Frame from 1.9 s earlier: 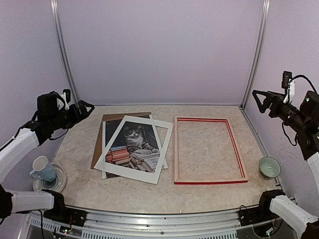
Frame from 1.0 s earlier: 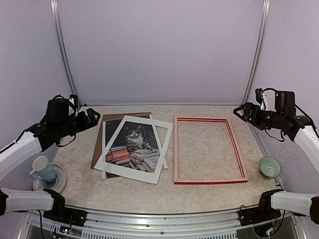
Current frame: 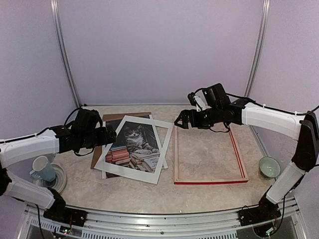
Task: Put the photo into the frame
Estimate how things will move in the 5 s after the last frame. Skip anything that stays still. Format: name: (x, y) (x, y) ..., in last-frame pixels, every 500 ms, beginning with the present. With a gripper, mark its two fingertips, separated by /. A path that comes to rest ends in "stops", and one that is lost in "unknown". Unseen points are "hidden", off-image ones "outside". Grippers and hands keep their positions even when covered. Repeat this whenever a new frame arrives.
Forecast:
robot's left gripper: (98, 139)/(116, 134) (101, 154)/(119, 148) (103, 159)/(120, 153) (104, 162)/(121, 156) (106, 161)/(122, 155) (106, 160)/(122, 154) (106, 160)/(122, 154) (106, 160)/(122, 154) (106, 160)/(122, 154) (106, 160)/(122, 154) (103, 161)/(119, 154)
robot's right gripper: (175, 123)/(191, 124) (150, 133)/(166, 132) (148, 140)/(165, 140) (150, 143)/(166, 144) (149, 142)/(166, 144) (147, 144)/(163, 146) (152, 142)/(164, 148) (153, 141)/(162, 149) (154, 140)/(159, 145) (156, 142)/(158, 144) (159, 148)/(159, 148)

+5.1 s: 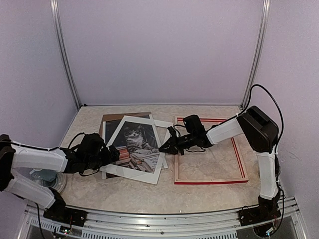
clear plastic sheet: (135, 145) (145, 143) (165, 141) (185, 144) (198, 147) (201, 147) (204, 147) stops
robot's left gripper: (103, 160)/(119, 153) (98, 151)/(114, 143) (100, 155)/(116, 147) (101, 156)/(117, 149) (101, 156)/(118, 149) (103, 156)/(119, 149) stops
robot's right gripper: (160, 150)/(160, 150) (171, 145)/(171, 145) (194, 139)/(194, 139) (213, 147)/(213, 147) (227, 151)/(227, 151) (229, 153)/(229, 153) (232, 153)/(232, 153) stops

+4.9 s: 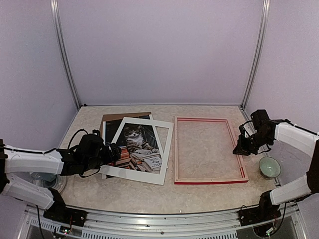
robot's left gripper: (104, 156)/(120, 150) (104, 156)/(120, 149) (104, 156)/(120, 149) (103, 151)/(120, 144) (105, 152)/(122, 145) (109, 151)/(127, 145) (114, 151)/(132, 145) (116, 149)/(134, 144) (117, 150)/(135, 145) stops

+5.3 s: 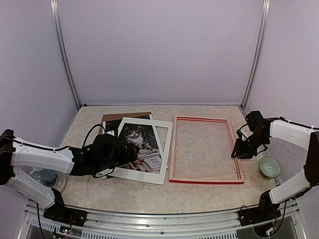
robot's left gripper: (121, 153)/(138, 149) (124, 154)/(142, 150) (135, 150)/(154, 147) (140, 146)/(158, 143) (135, 144)/(153, 139) (124, 145)/(141, 138) (113, 145)/(129, 137) (107, 150)/(123, 144) (106, 162)/(123, 156) (106, 159)/(122, 151) (108, 158)/(123, 150)
robot's right gripper: (232, 156)/(237, 157) (230, 155)/(242, 157) (230, 153)/(242, 156) (223, 150)/(237, 153) (224, 146)/(238, 148) (227, 143)/(236, 146) (231, 139)/(239, 141) (208, 130)/(220, 133) (159, 151)/(174, 154) (141, 162)/(159, 166) (149, 169)/(170, 171)

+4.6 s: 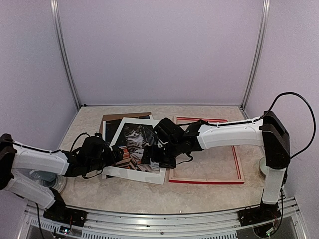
robot's left gripper: (107, 159)/(122, 151) (107, 157)/(123, 150) (106, 157)/(121, 150) (107, 163)/(122, 156) stops
robot's right gripper: (141, 162)/(159, 166) (150, 169)/(170, 171) (147, 169)/(167, 173) (148, 168)/(167, 176) (148, 166)/(166, 175) (149, 165)/(165, 175) (147, 160)/(162, 171) (147, 160)/(164, 170) (146, 163)/(164, 173) (148, 162)/(163, 173) (143, 160)/(157, 172)

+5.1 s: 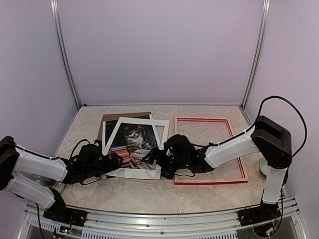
white mat border: (136, 148) (136, 147) (134, 146) (132, 145) (130, 145) (143, 145) (159, 145) (182, 146) (198, 148) (206, 149) (208, 148)
robot's left gripper: (107, 165)/(122, 159) (107, 165)/(122, 159) (107, 165)/(122, 159) (107, 165)/(122, 159) (106, 165)/(121, 159) (103, 158)/(118, 151) (104, 161)/(119, 155) (104, 162)/(119, 156) (106, 163)/(121, 157) stops
robot's right gripper: (142, 160)/(156, 172) (146, 157)/(160, 168) (146, 145)/(159, 156) (148, 149)/(157, 157) (153, 153)/(153, 154) (163, 146)/(163, 146) (186, 149)/(186, 149) (213, 152)/(213, 152) (228, 156)/(228, 156) (236, 158)/(236, 158) (237, 157)/(237, 157)

